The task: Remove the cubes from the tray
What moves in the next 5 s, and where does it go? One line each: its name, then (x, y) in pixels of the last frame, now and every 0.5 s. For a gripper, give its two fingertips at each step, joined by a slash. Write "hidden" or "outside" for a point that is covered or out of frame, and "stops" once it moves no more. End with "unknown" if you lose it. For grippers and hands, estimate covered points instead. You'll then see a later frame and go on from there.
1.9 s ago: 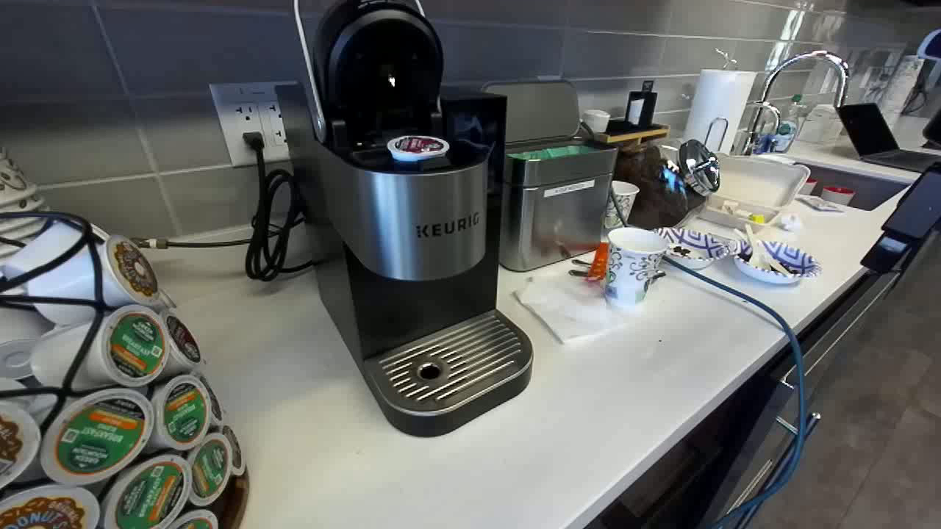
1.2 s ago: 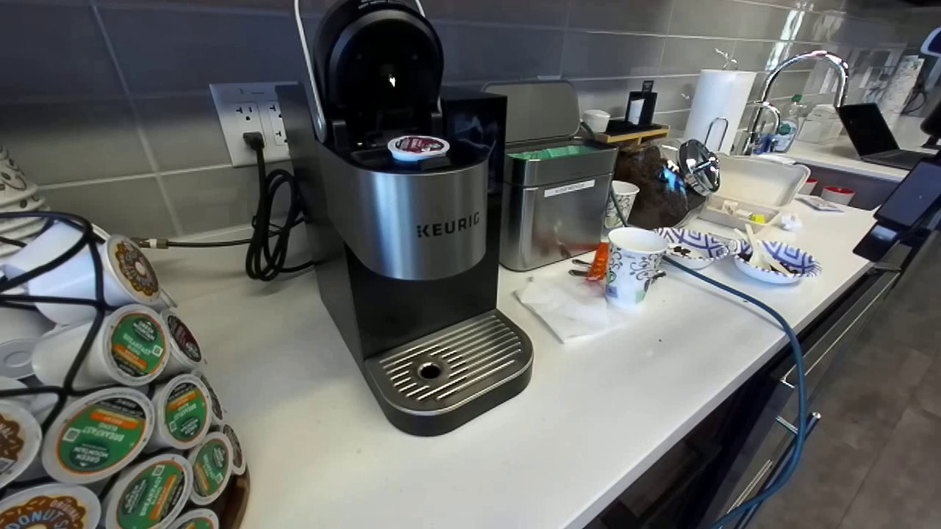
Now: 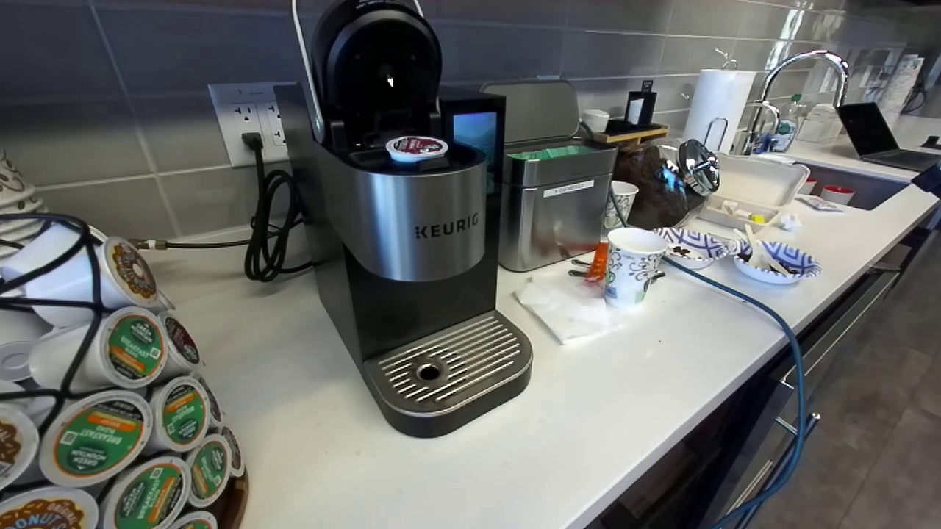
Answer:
gripper: (933, 198)/(917, 191) (898, 187)/(871, 175) (864, 137)/(838, 123) (855, 137)/(829, 124) (828, 175)/(797, 174) (830, 171)/(800, 175) (801, 171)/(774, 177) (779, 194)/(757, 201) (761, 201)/(741, 209) (755, 207)/(737, 216) (748, 210)/(738, 215)

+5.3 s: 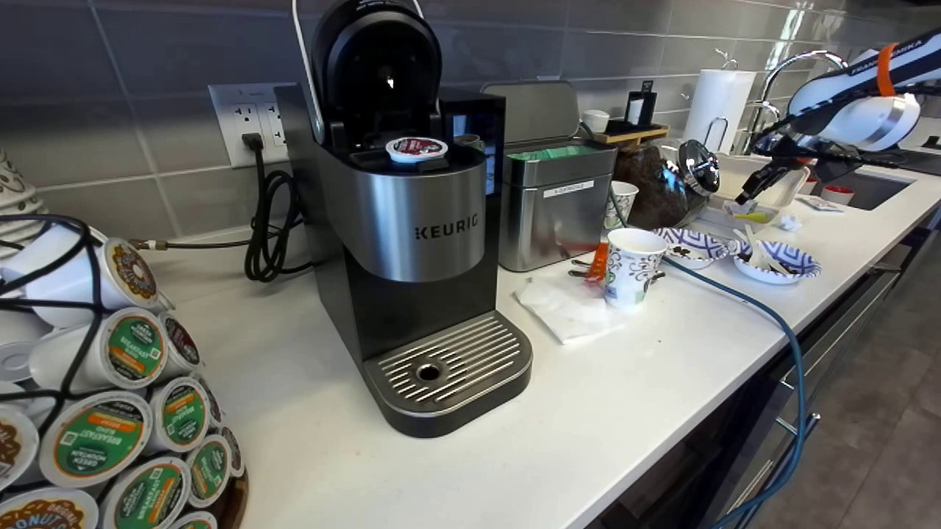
wooden cube with teal face: (745, 204) (769, 182) (793, 206) (811, 227) (828, 245) stops
gripper: (746, 200)/(739, 203) (771, 174)/(763, 177) (794, 199)/(783, 201) (834, 236)/(819, 235) (846, 204)/(809, 197) (812, 165)/(777, 159) (814, 168)/(783, 157) (784, 162)/(757, 144) (798, 172)/(763, 158) (789, 182)/(747, 174) (782, 184)/(739, 175)

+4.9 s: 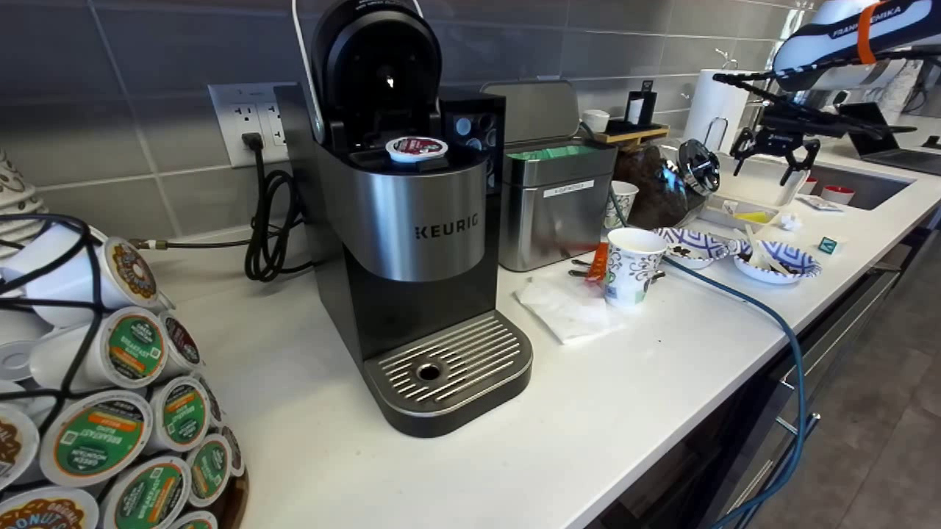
wooden cube with red face: (731, 207) (731, 207) (731, 207) (731, 207) (731, 207) (731, 207) (731, 207) (737, 193) (743, 180) (757, 182) (771, 187)
gripper: (781, 183)/(738, 175) (778, 185)/(736, 176) (774, 197)/(733, 188) (765, 203)/(726, 193) (759, 207)/(723, 196) (749, 211)/(717, 200) (742, 210)/(721, 202) (736, 213)/(723, 208) (747, 188)/(733, 184) (774, 185)/(759, 182) (798, 201)/(783, 197)

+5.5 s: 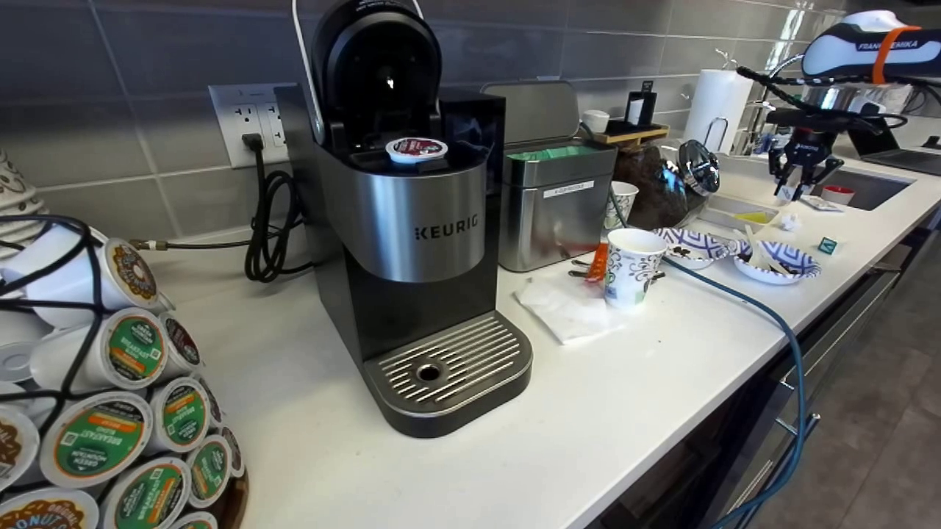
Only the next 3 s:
wooden cube with red face: (787, 193) (789, 187) (791, 181) (804, 190) (828, 212) (837, 225) (839, 229)
gripper: (796, 199)/(781, 195) (790, 197)/(778, 193) (800, 191)/(788, 187) (810, 194)/(797, 190) (843, 219)/(829, 217) (848, 239)/(836, 236) (852, 235)/(830, 225)

